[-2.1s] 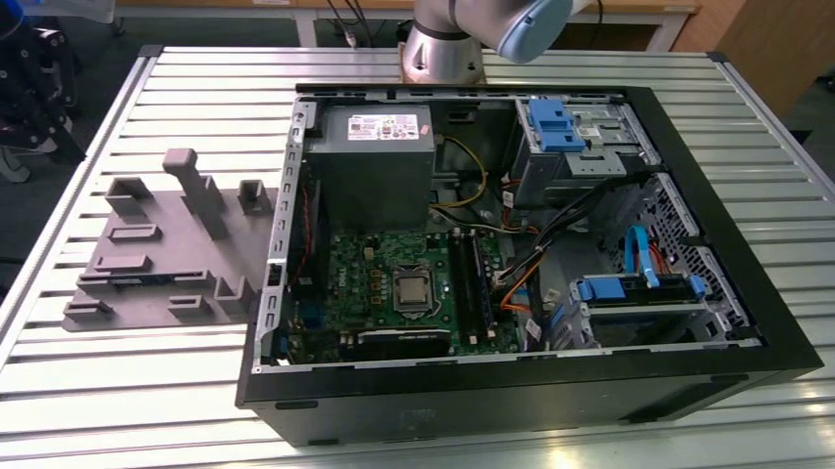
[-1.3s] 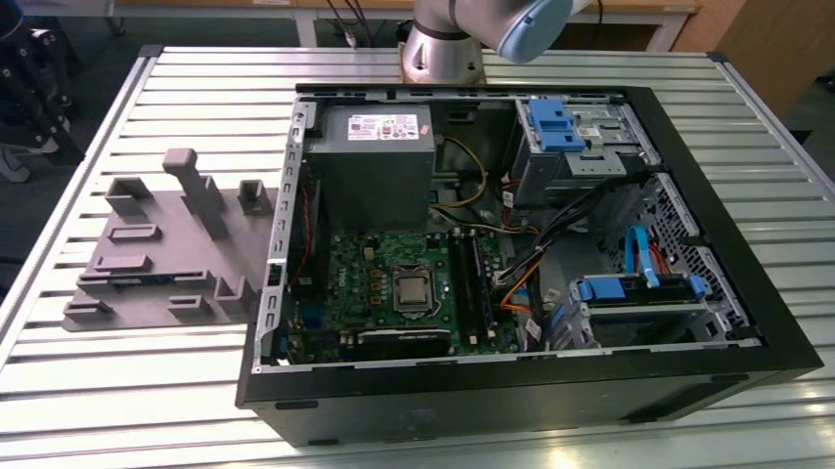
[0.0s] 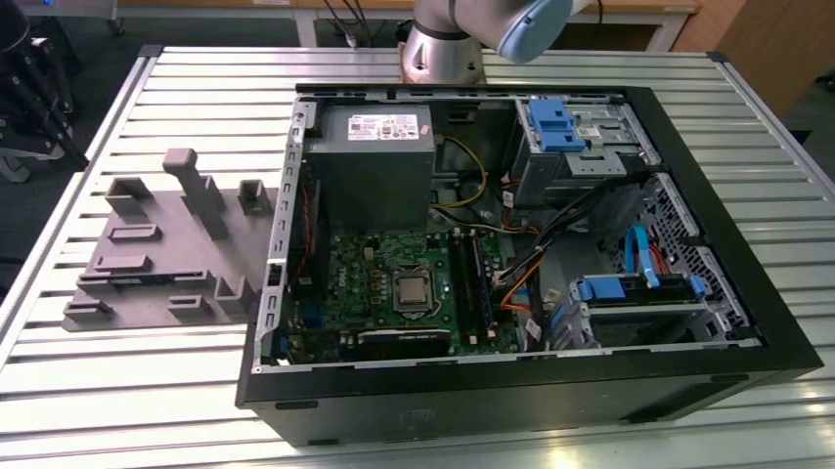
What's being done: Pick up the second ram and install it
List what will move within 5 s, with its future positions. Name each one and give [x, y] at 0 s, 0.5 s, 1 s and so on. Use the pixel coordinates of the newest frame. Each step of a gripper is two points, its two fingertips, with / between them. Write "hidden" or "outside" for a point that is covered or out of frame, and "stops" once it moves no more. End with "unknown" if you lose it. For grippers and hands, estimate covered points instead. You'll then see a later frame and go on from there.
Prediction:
gripper: [81, 174]/[81, 174] [86, 178]/[85, 179] [90, 173]/[83, 188] [94, 167]/[80, 196] [96, 170]/[83, 199] [99, 174]/[85, 203] [102, 179]/[89, 207] [105, 187]/[95, 210] [109, 193]/[100, 215] [112, 201]/[105, 218] [114, 207]/[108, 223]

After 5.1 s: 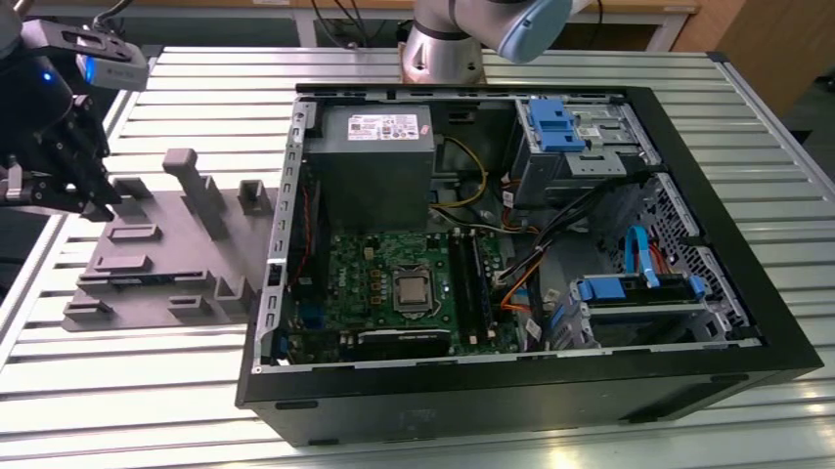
gripper: [114, 207]/[108, 224] [114, 208]/[108, 224] [115, 209]/[108, 225] [117, 216]/[110, 232] [121, 222]/[114, 238] [124, 228]/[118, 244] [126, 236]/[120, 252] [129, 244]/[122, 260] [132, 249]/[126, 265] [134, 253]/[128, 269] [136, 252]/[129, 274]

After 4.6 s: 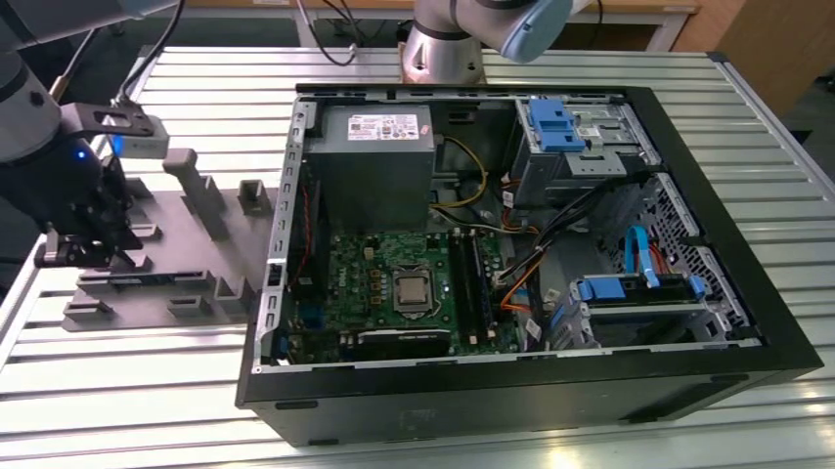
gripper: [134, 253]/[129, 269] [137, 253]/[129, 274] [138, 257]/[130, 278] [140, 261]/[133, 282] [142, 265]/[134, 286] [144, 267]/[136, 288] [145, 270]/[138, 290] [145, 274]/[140, 289] stops

